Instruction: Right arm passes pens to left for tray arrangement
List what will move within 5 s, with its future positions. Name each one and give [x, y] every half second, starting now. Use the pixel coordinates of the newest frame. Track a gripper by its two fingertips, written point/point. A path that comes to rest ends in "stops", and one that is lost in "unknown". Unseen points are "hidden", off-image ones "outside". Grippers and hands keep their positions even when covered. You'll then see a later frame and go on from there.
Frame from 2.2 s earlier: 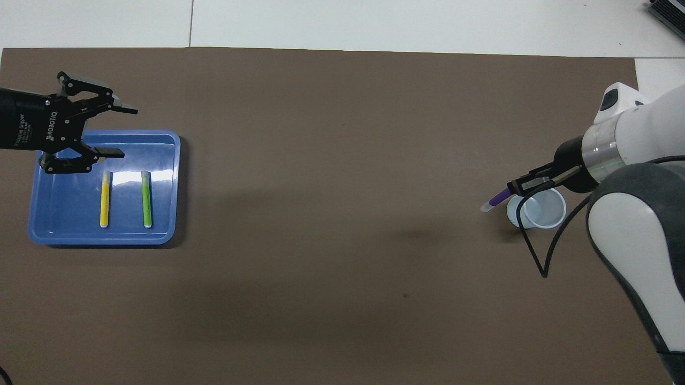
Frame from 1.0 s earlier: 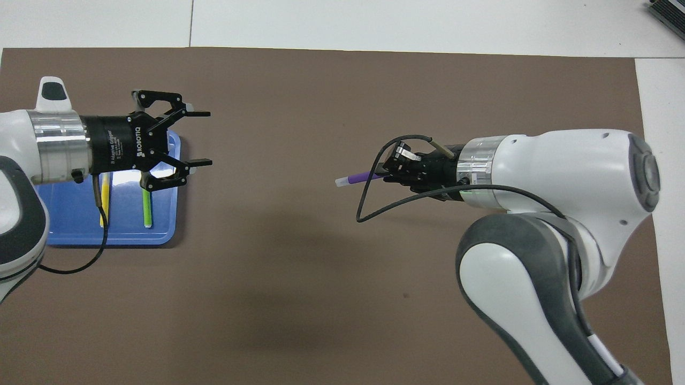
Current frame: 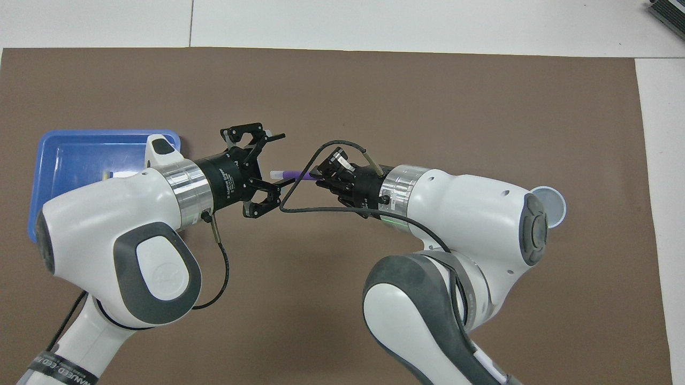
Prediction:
purple pen: [299, 175] [299, 175] [299, 175] [299, 175] [299, 176] [299, 176] [294, 175] [277, 177] [221, 189] [146, 208] [105, 217]
robot's left gripper: [280, 134]/[290, 175] [290, 154]/[301, 192] [291, 157]/[300, 186] [297, 163]/[302, 182] [299, 167]/[301, 176] [299, 167]/[301, 176] [297, 167]/[300, 176] [280, 168]/[282, 177] [225, 180]/[223, 188] [147, 204]/[142, 210] [93, 222]/[86, 225]
robot's right gripper: [318, 180]/[313, 172] [316, 180]/[311, 173] [317, 180]/[312, 172] [317, 179]/[312, 172] [318, 179]/[313, 171] [319, 179]/[313, 170] [335, 194]/[312, 157] [392, 206]/[356, 182] [453, 220]/[408, 213] [496, 213]/[448, 219] [525, 190]/[479, 198]

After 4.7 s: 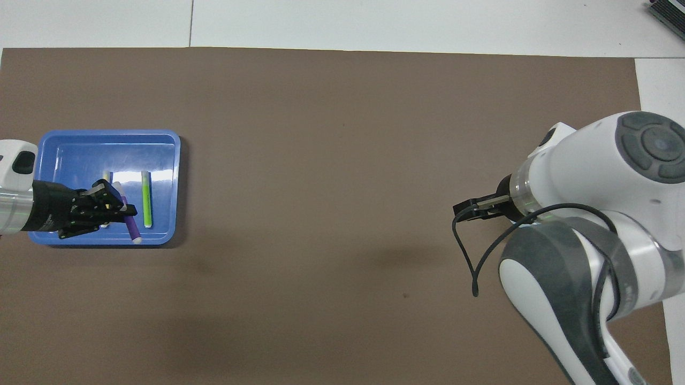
purple pen: [127, 215] [94, 218] [63, 220] [62, 211] [65, 205] [70, 200] [74, 196] stops
robot's left gripper: [131, 210]/[125, 215] [81, 225]/[74, 228] [68, 220]/[60, 222] [67, 212]/[59, 213] [67, 206]/[60, 207] [76, 199]/[69, 200] [80, 194]/[64, 196] [84, 190]/[48, 195] [70, 174]/[32, 179] [55, 153]/[13, 158] [45, 139]/outside
robot's right gripper: [512, 206]/[465, 215] [531, 176]/[484, 187] [530, 186]/[484, 201] [543, 183]/[496, 195] [551, 181]/[504, 191] [554, 180]/[507, 191] [553, 179]/[506, 190] [561, 177]/[512, 189] [570, 181]/[520, 192] [572, 184]/[522, 195] [584, 183]/[532, 189]

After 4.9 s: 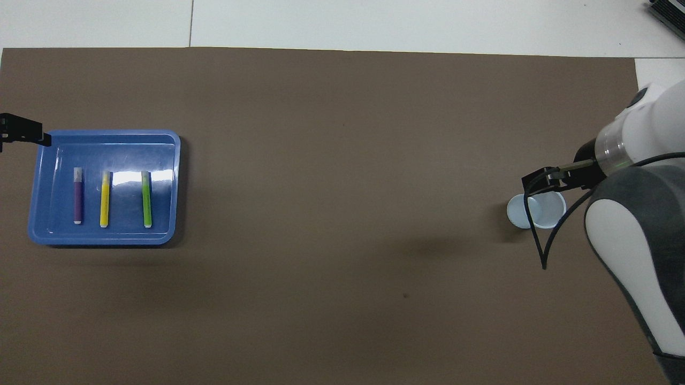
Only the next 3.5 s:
robot's left gripper: [45, 140]/outside [48, 129]/outside [60, 131]/outside [83, 137]/[21, 136] [99, 146]/[39, 149] [92, 154]/[33, 157] [81, 154]/[21, 158] [77, 154]/[16, 158]
robot's right gripper: [580, 184]/[529, 191] [617, 181]/[560, 187] [622, 182]/[567, 186] [630, 186]/[573, 190] stops

